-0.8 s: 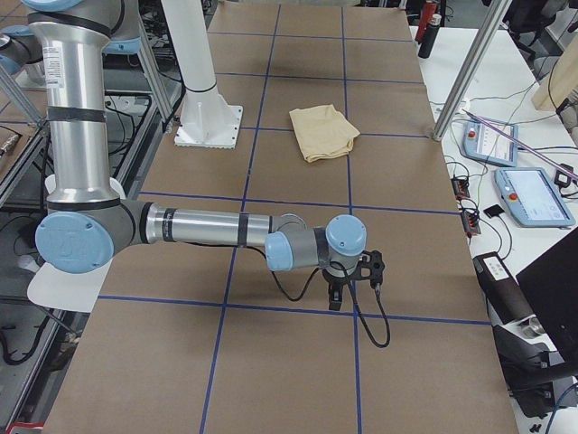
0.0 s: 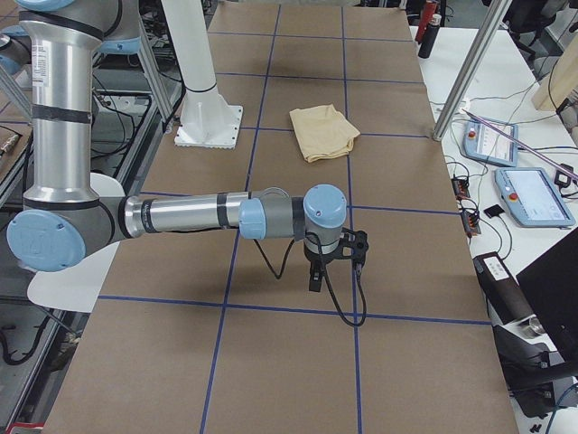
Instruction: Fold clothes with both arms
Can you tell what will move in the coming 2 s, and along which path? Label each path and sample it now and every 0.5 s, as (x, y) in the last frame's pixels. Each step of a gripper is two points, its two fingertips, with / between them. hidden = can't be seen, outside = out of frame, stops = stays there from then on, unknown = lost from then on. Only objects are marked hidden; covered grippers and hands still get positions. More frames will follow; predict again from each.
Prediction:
robot's right gripper: (320, 255)/(316, 285) (319, 260)/(314, 290) (320, 261)/(315, 292) (319, 265)/(314, 296) (317, 270)/(316, 301)

